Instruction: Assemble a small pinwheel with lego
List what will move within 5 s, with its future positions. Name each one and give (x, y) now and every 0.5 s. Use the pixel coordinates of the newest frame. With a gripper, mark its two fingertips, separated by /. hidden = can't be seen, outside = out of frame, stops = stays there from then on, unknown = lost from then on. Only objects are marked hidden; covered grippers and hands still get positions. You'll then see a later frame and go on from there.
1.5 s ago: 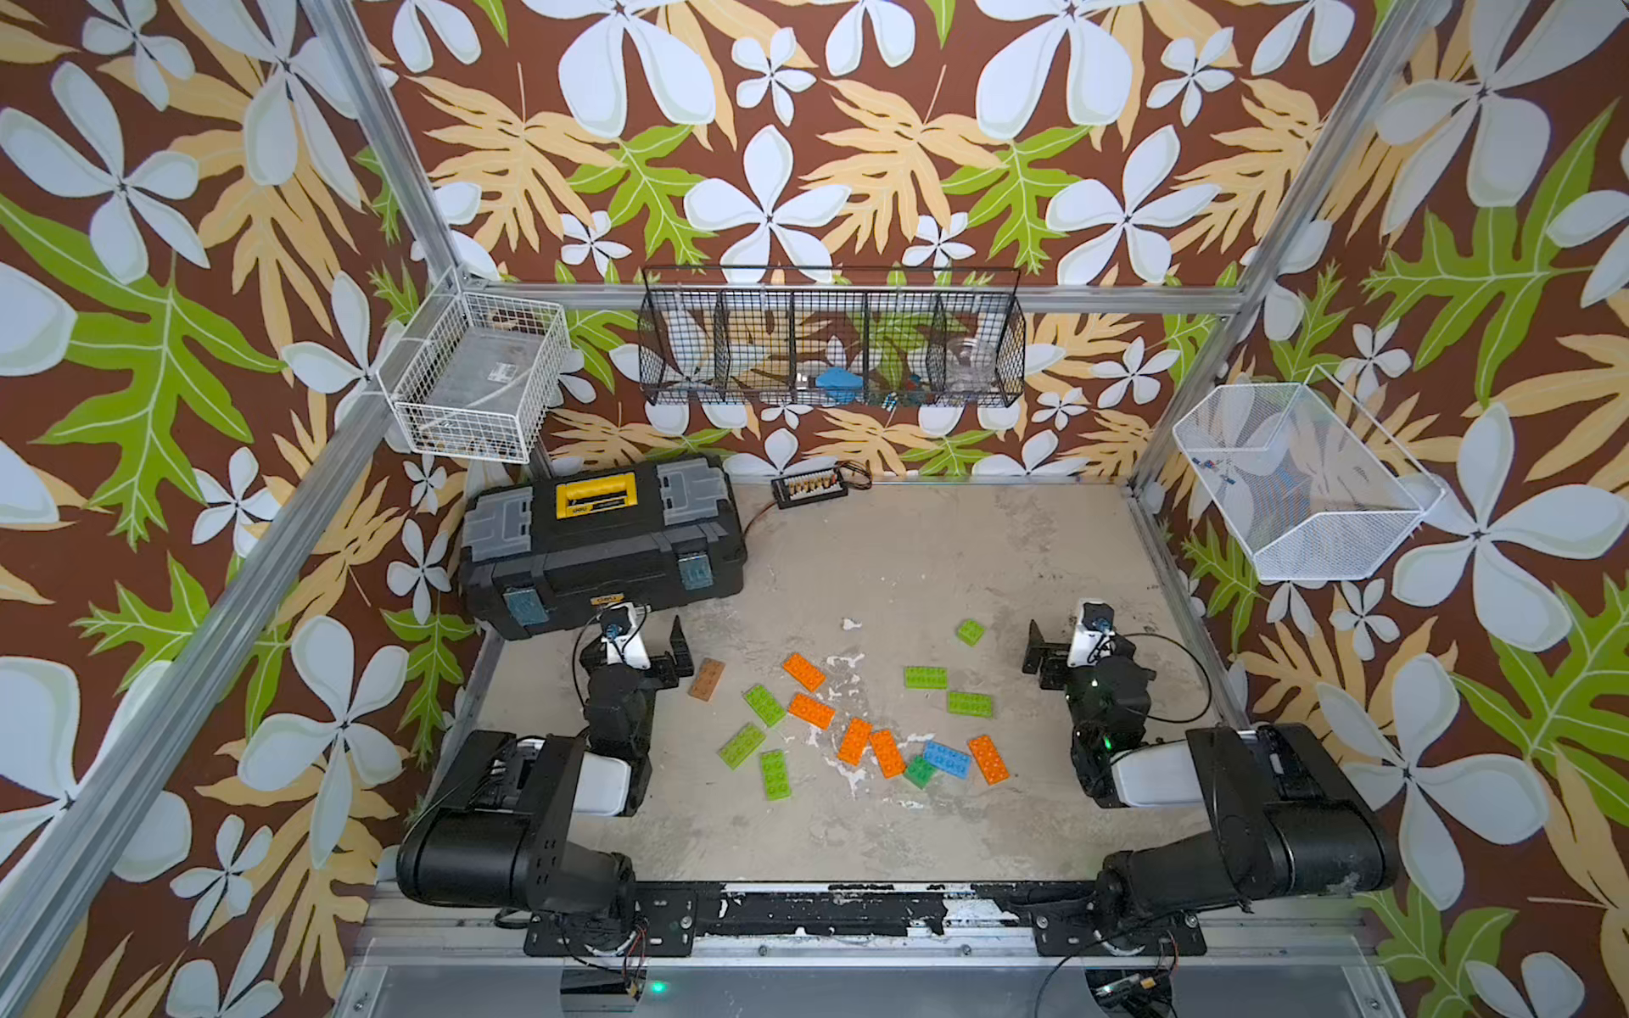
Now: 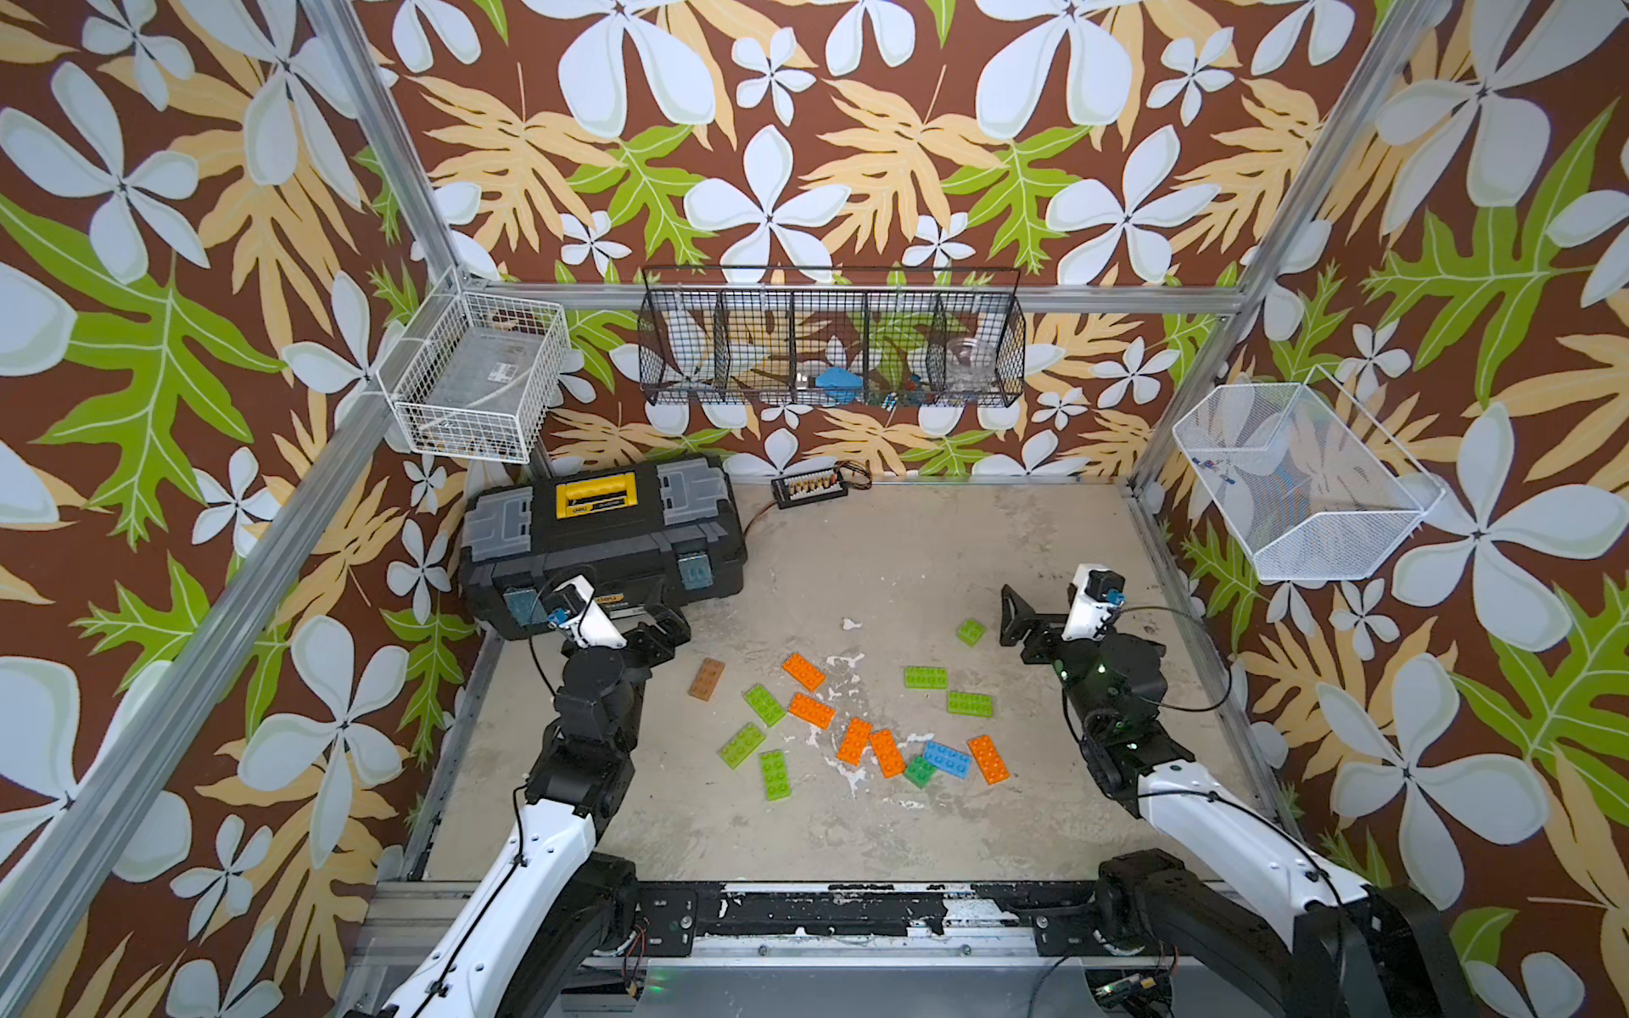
orange lego brick: (886, 753) (886, 753) (886, 753) hidden hidden hidden hidden (893, 702) stops
robot's left gripper: (608, 608)/(666, 582) (748, 655)/(804, 647) (797, 686)/(856, 687) (789, 706)/(844, 702) (758, 708)/(807, 691) (749, 709)/(798, 691) (746, 708)/(798, 689) (762, 702)/(816, 689) (764, 714)/(816, 700) (765, 719)/(817, 704) (761, 685)/(811, 668)
robot's right gripper: (1006, 587)/(1065, 589) (941, 625)/(995, 628) (925, 680)/(983, 671) (909, 724)/(950, 709) (876, 751)/(910, 732) (874, 761)/(901, 745) (881, 746)/(900, 738) (881, 701)/(899, 695) (881, 701)/(898, 697) (873, 703)/(907, 699) (863, 725)/(892, 721)

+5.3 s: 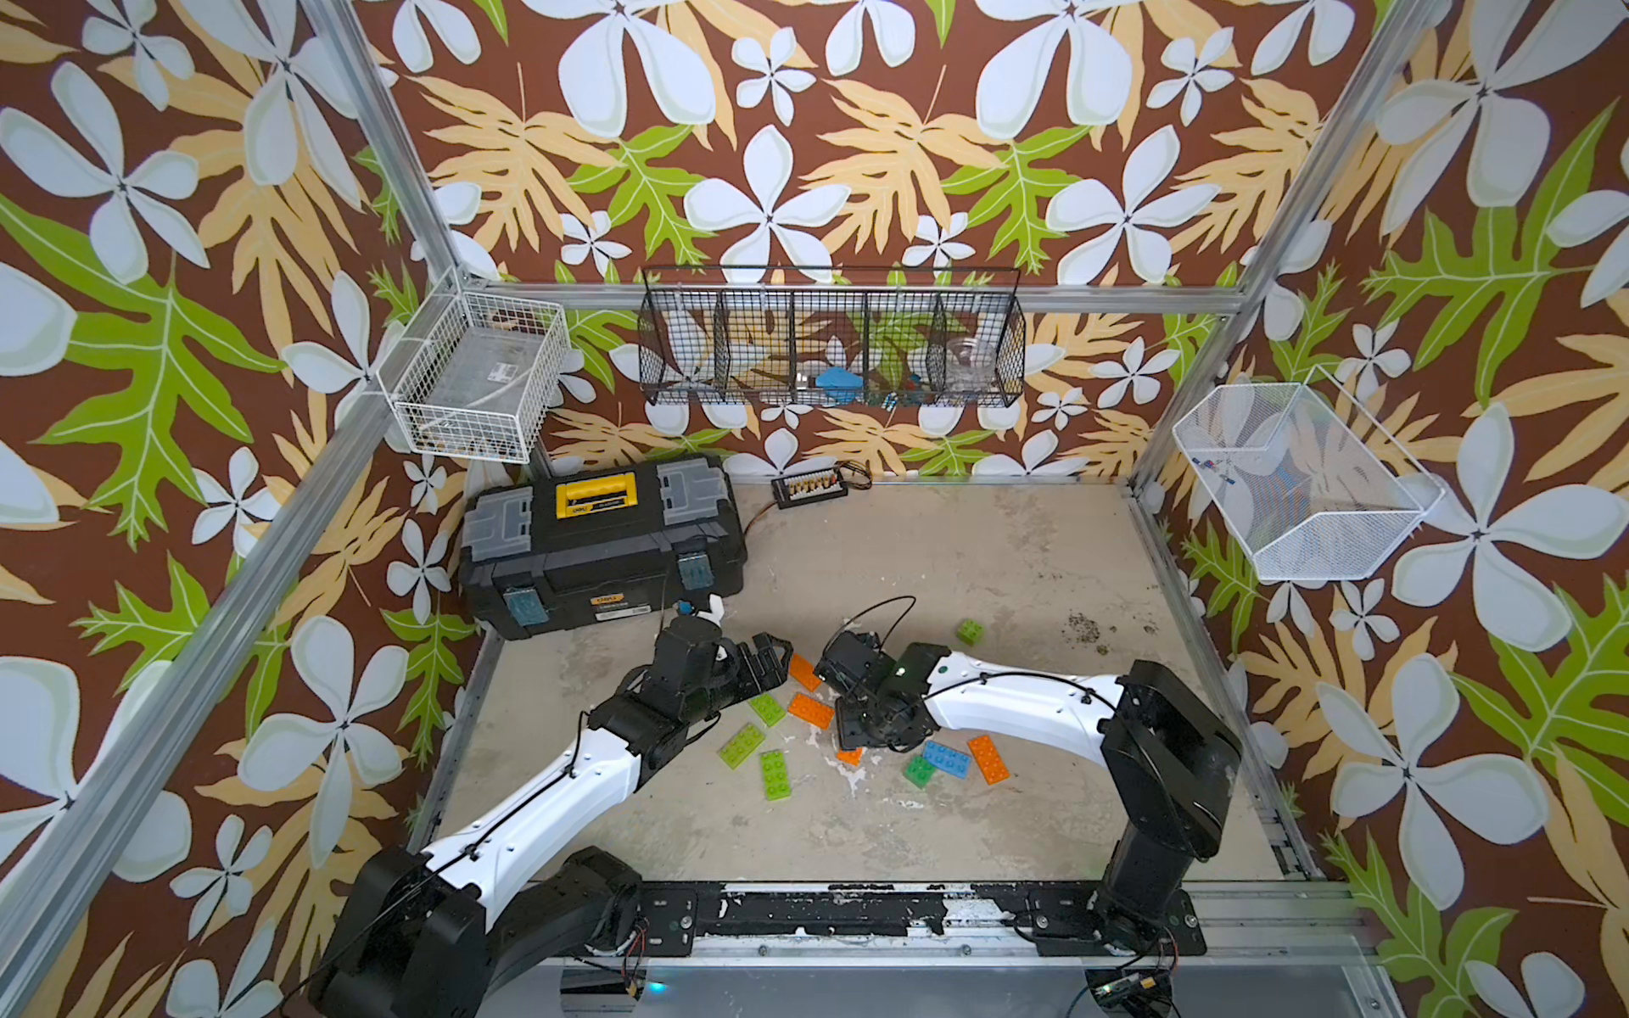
orange lego brick: (853, 741) (854, 742) (855, 743) hidden hidden hidden hidden (908, 744) stops
small dark green lego brick: (919, 769) (919, 769) (919, 769) hidden (965, 763) stops
robot's left gripper: (742, 668)/(790, 647) (731, 677)/(780, 657) (727, 684)/(776, 663) (754, 722)/(806, 707) (779, 730)/(832, 717) (784, 725)/(835, 711) (784, 723)/(835, 709) (782, 720)/(834, 707) (771, 712)/(825, 699) (748, 683)/(806, 671) (792, 670)/(849, 664)
robot's right gripper: (846, 732)/(885, 729) (836, 742)/(874, 739) (845, 750)/(867, 748) (898, 770)/(919, 766) (909, 756)/(929, 751) (898, 749)/(918, 745) (896, 748)/(917, 746) (890, 750)/(915, 746) (879, 747)/(922, 742) (878, 720)/(936, 710) (930, 654)/(986, 644)

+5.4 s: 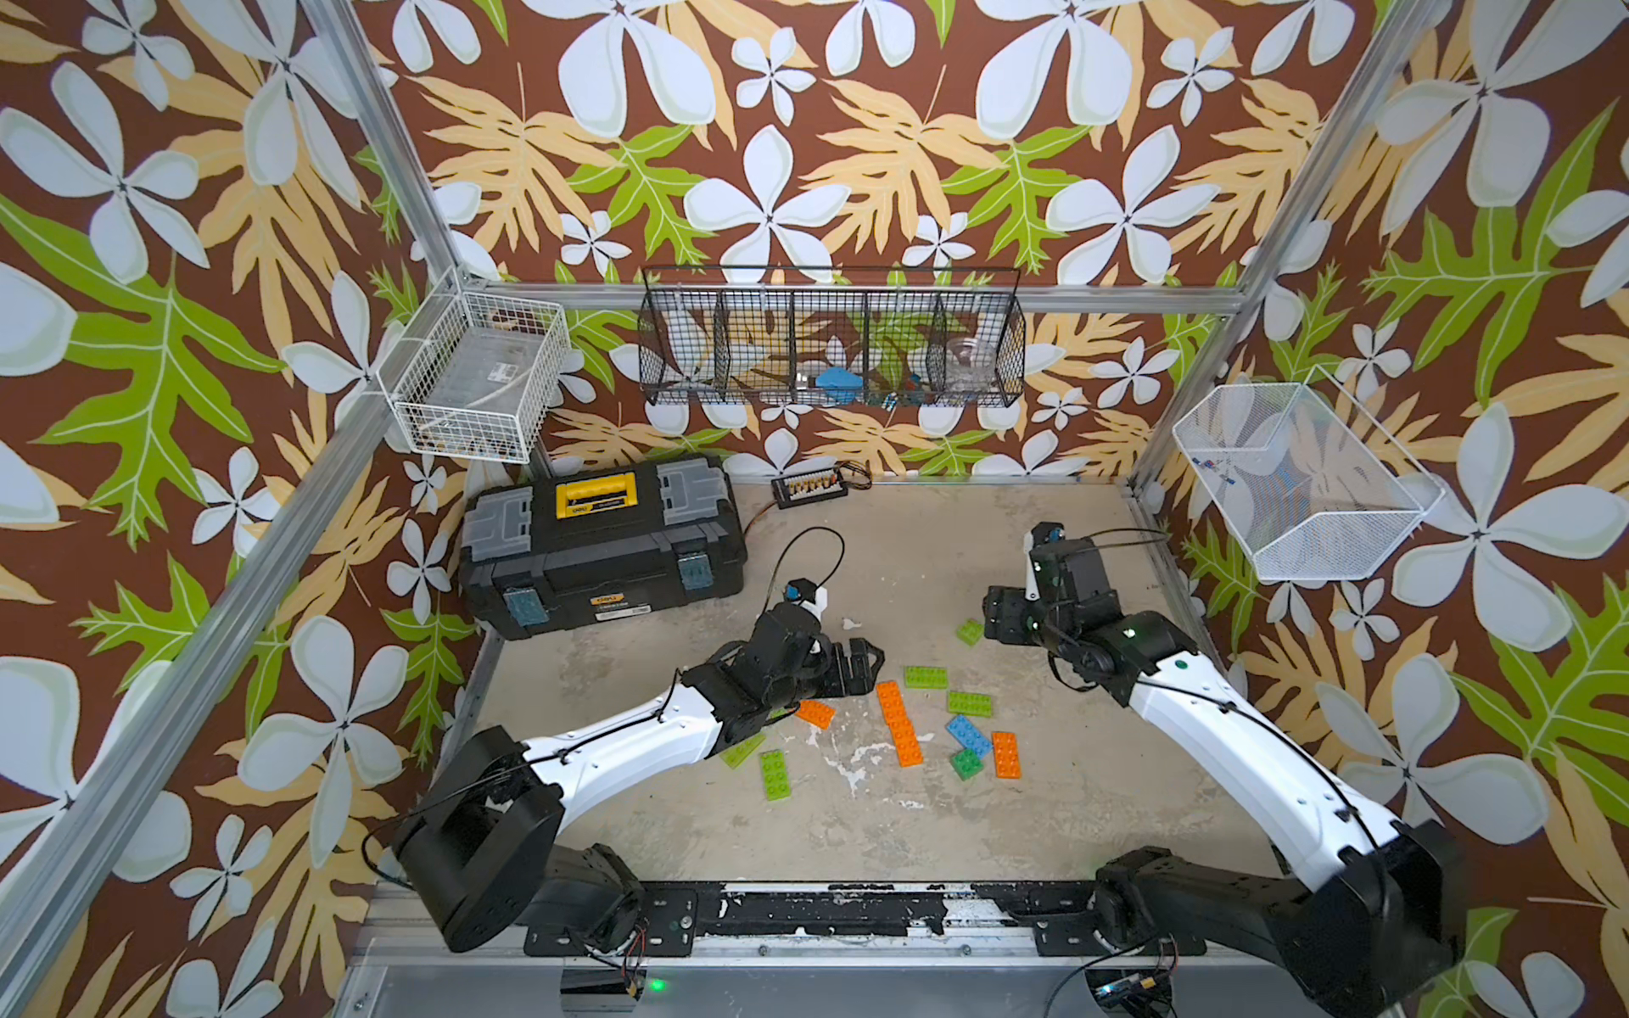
robot's left gripper: (828, 661)/(882, 657) (840, 663)/(888, 659) (839, 679)/(884, 675) (841, 684)/(884, 681) (841, 685)/(884, 682) (839, 686)/(883, 684) (828, 695)/(871, 692) (809, 712)/(852, 707) stops
robot's right gripper: (984, 603)/(1034, 606) (958, 639)/(992, 639) (962, 709)/(989, 706) (957, 735)/(975, 732) (956, 745)/(972, 742) (959, 750)/(973, 745) (967, 748)/(972, 746) (955, 726)/(958, 725) (954, 729)/(958, 729) (932, 716)/(936, 715) (906, 720)/(911, 718)

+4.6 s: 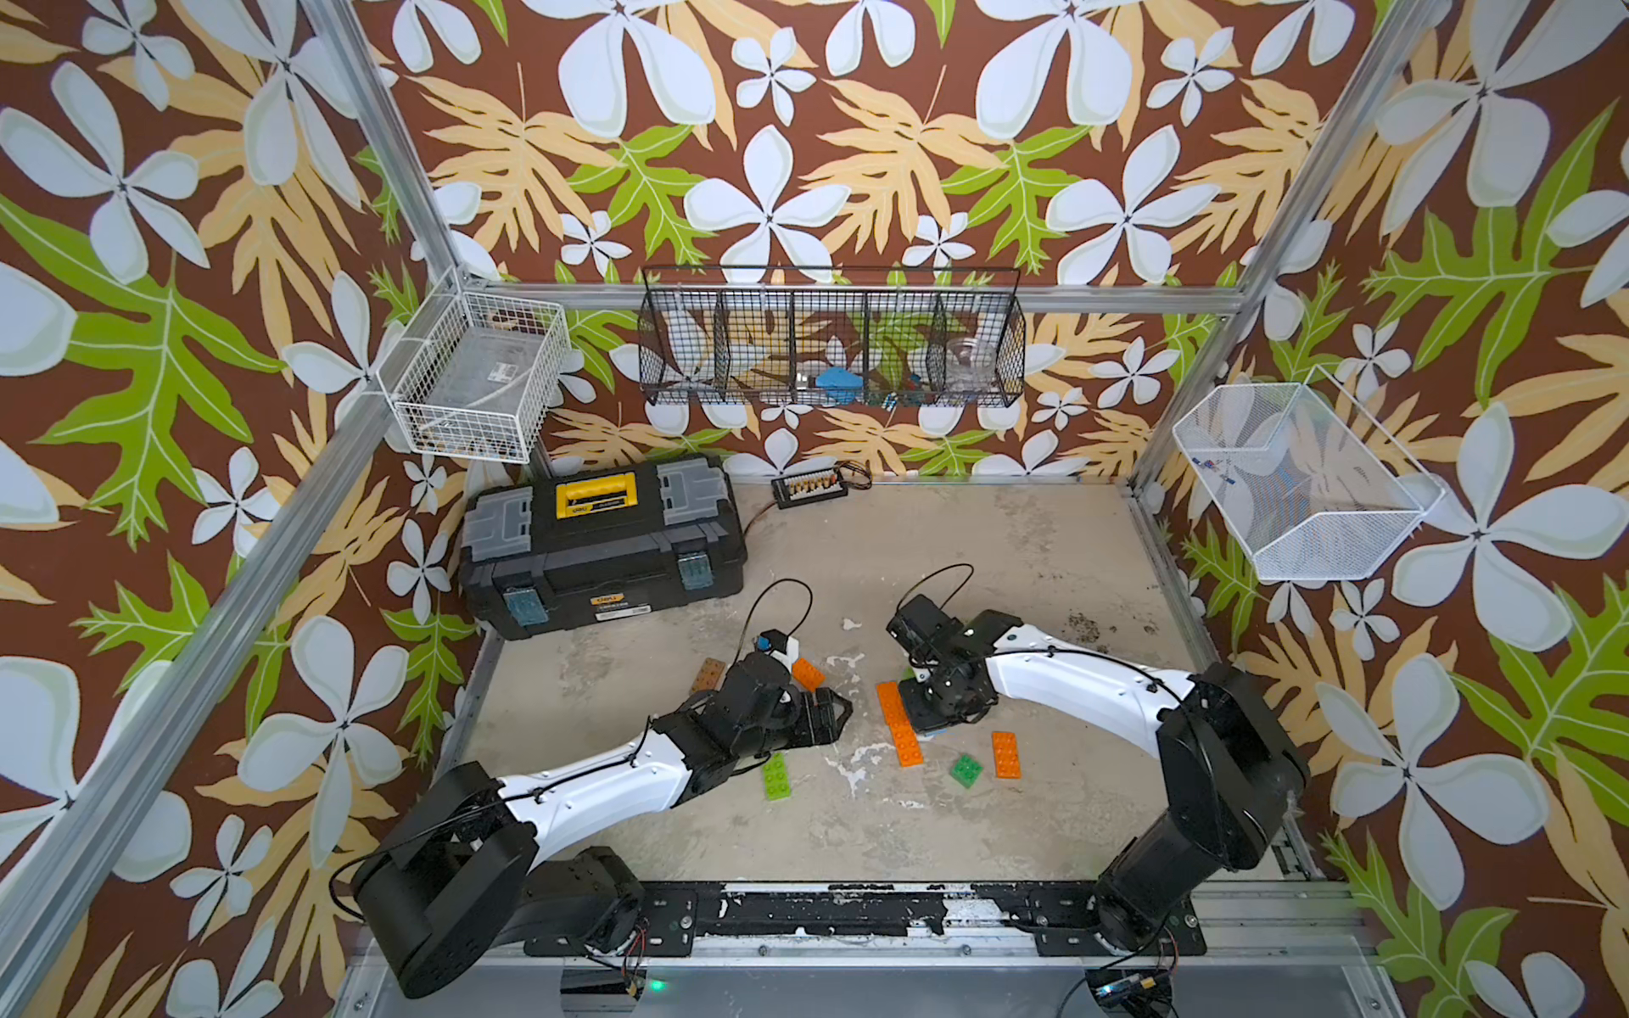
robot's left gripper: (806, 715)/(850, 708) (800, 716)/(845, 709) (798, 719)/(843, 712) (797, 721)/(840, 713) (798, 729)/(840, 721) (799, 730)/(841, 722) (798, 716)/(840, 710) (794, 720)/(838, 714) (804, 732)/(840, 728) (823, 740)/(855, 737) (843, 744)/(870, 743)
robot's right gripper: (923, 718)/(927, 717) (905, 719)/(909, 718) (902, 724)/(909, 723) (904, 724)/(911, 723) (908, 727)/(912, 726) (907, 725)/(911, 724) (903, 718)/(917, 716) (904, 727)/(920, 725) (887, 733)/(898, 732) stops

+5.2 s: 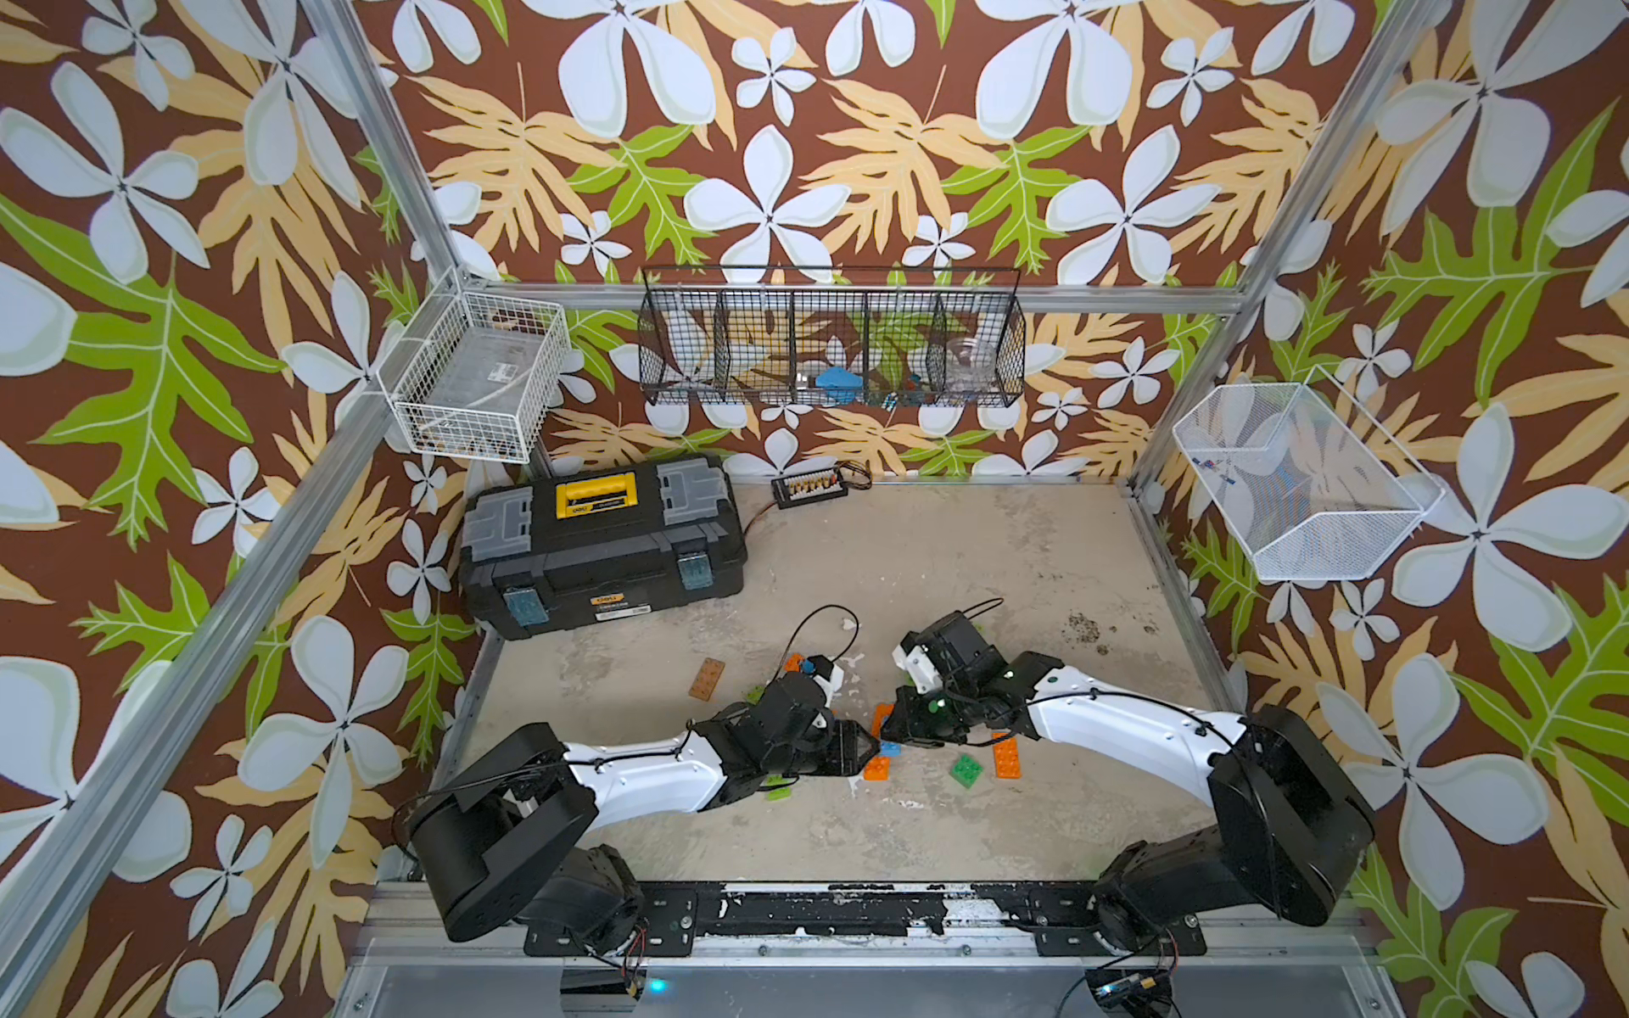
robot's left gripper: (852, 748)/(879, 748) (857, 756)/(883, 756) (859, 752)/(883, 752) (865, 756)/(886, 756) (873, 762)/(893, 762) (852, 729)/(885, 731) (848, 708)/(884, 714) (841, 684)/(878, 688) (835, 693)/(872, 698) stops
robot's right gripper: (881, 734)/(886, 735) (881, 735)/(884, 736) (902, 725)/(906, 726) (917, 728)/(920, 728) (896, 722)/(899, 722) (945, 707)/(961, 707) (987, 715)/(997, 717) (953, 691)/(962, 694) stops

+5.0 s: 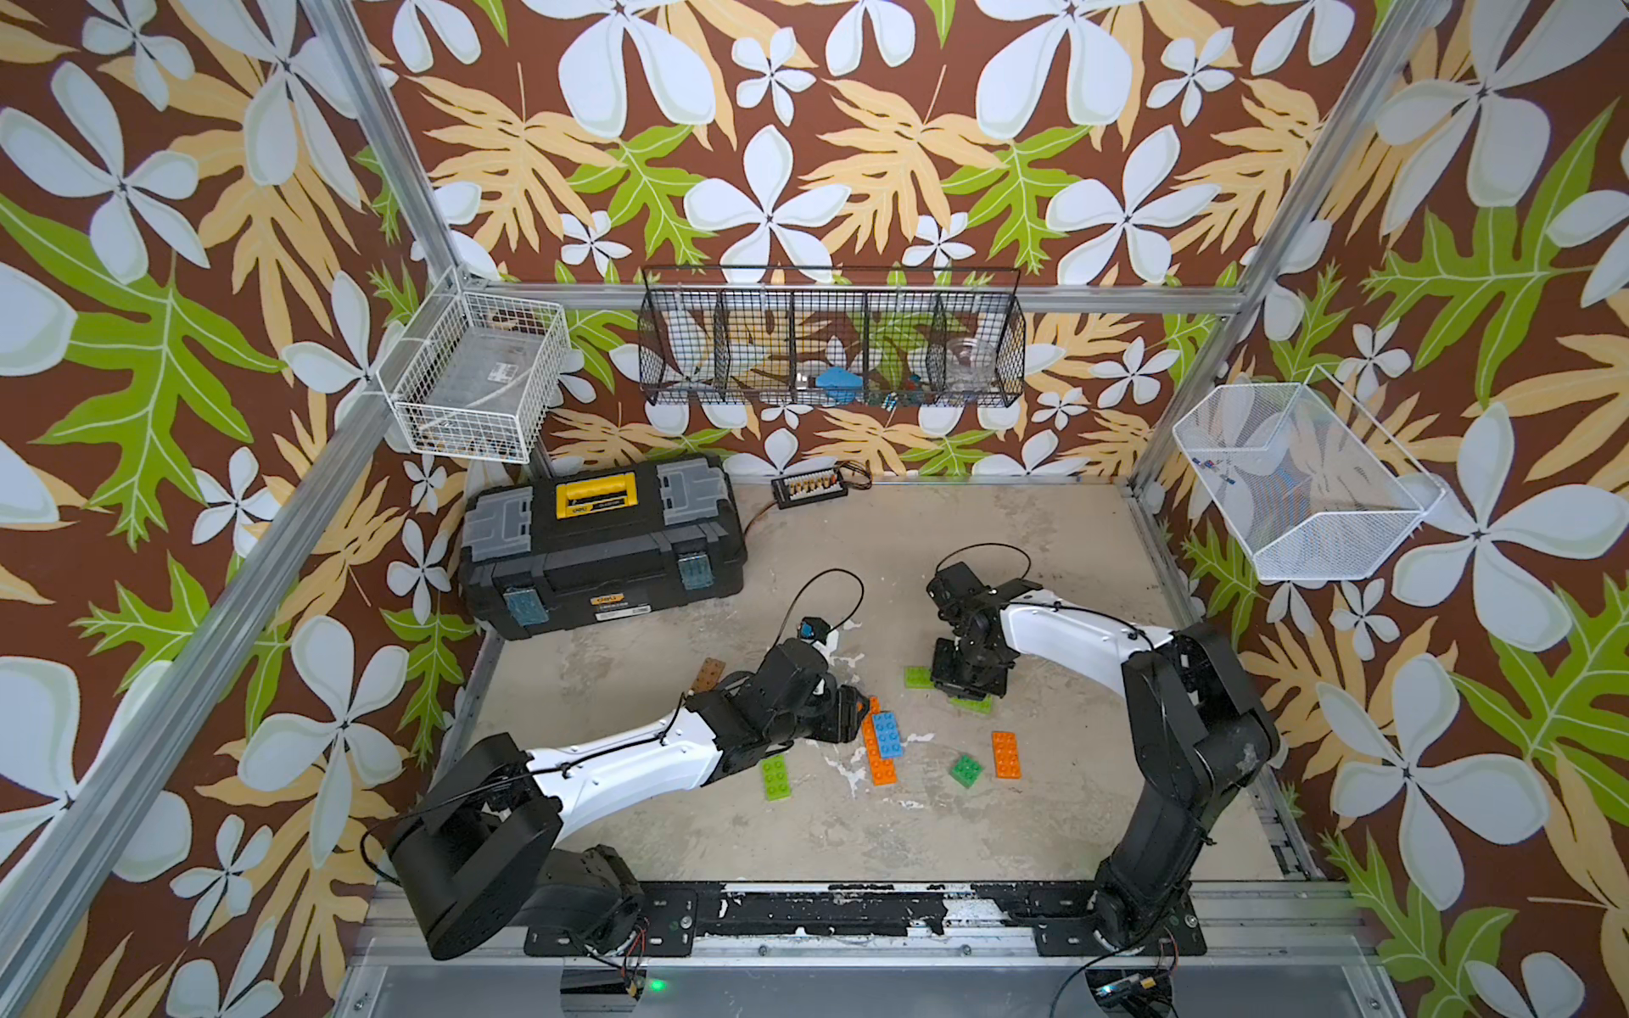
lime green lego brick: (970, 702) (967, 697) hidden hidden hidden hidden hidden (899, 705) (896, 705) (900, 705) hidden
robot's left gripper: (831, 700)/(868, 705) (825, 711)/(860, 715) (827, 721)/(860, 719) (813, 718)/(846, 713) (810, 717)/(843, 712) (804, 715)/(837, 709) (800, 719)/(833, 713) (799, 723)/(832, 717) (823, 712)/(852, 707) (885, 735)/(919, 744) (920, 765)/(954, 781)
robot's right gripper: (953, 698)/(960, 700) (955, 700)/(959, 701) (936, 709)/(941, 709) (889, 696)/(894, 695) (872, 703)/(877, 702) (872, 708)/(877, 707) (878, 711)/(883, 710) (878, 697)/(887, 696) (908, 693)/(917, 692) (988, 738)/(999, 738) (1011, 771)/(1025, 772)

